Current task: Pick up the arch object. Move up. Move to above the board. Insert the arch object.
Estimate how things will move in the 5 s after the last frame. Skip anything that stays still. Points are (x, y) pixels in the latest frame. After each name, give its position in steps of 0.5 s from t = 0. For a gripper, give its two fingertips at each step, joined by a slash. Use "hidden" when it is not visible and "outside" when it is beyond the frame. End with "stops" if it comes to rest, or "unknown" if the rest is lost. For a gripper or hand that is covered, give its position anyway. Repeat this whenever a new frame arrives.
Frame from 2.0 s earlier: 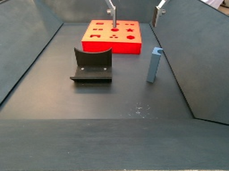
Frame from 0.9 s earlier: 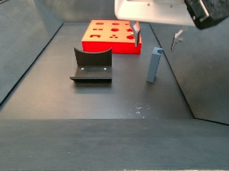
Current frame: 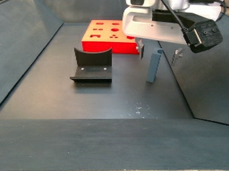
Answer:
blue arch peg: (154, 65) (158, 66) (158, 66) (158, 64) (162, 54) (171, 41) (185, 23) (199, 6) (207, 1) hidden hidden
gripper: (142, 58)/(170, 63) (151, 60)/(163, 63) (151, 61)/(164, 63) (151, 61)/(164, 63) (153, 48)/(167, 50) (162, 37)/(177, 39) (175, 14)/(193, 15) outside outside outside outside

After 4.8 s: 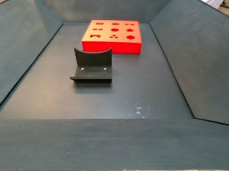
blue arch peg: hidden hidden hidden hidden (114, 1) (105, 7) (98, 12) (97, 16) (95, 21) (95, 23) (98, 24)
gripper: outside outside outside outside outside outside (94, 9)/(98, 12) (91, 16)/(92, 19) (95, 18)/(94, 21) (94, 18)/(92, 21) (100, 18)/(98, 21)

